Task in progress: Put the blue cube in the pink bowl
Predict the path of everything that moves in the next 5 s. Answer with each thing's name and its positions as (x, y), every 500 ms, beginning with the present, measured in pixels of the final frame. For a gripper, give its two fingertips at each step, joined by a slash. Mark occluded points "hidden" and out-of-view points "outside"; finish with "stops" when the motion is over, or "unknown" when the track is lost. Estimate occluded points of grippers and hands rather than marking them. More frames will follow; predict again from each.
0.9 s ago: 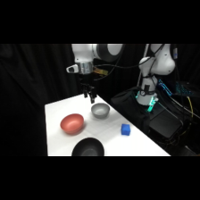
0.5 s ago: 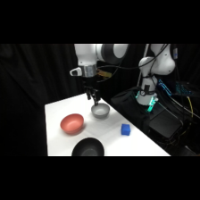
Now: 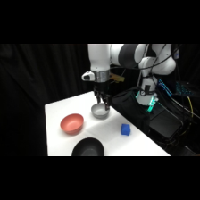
blue cube: (126, 130) (126, 130) (126, 130) (126, 130) (126, 130) (126, 130) (126, 130) (126, 130) (127, 130) (125, 125) (121, 114)
black robot gripper: (107, 109)/(99, 102) (120, 110)/(109, 103) (129, 117)/(117, 108) (134, 124)/(124, 115) (133, 128)/(126, 118) (131, 130)/(126, 120) (129, 133)/(125, 123) (128, 134)/(125, 125) (128, 133)/(126, 127) (126, 128)/(124, 122) (122, 117)/(120, 111)

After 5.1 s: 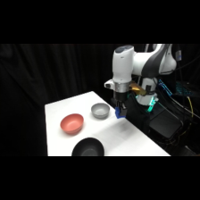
blue cube: (120, 112) (115, 102) (111, 92) (97, 90) (84, 88) (73, 89) (68, 96) (67, 106) (70, 114) (71, 119) (72, 124)
black robot gripper: (122, 115)/(119, 109) (117, 105)/(114, 99) (112, 94)/(109, 88) (99, 92)/(96, 86) (85, 90)/(84, 84) (73, 90)/(73, 85) (68, 98)/(68, 93) (67, 108)/(68, 103) (70, 116)/(70, 111) (71, 119)/(71, 114) (70, 118)/(70, 111)

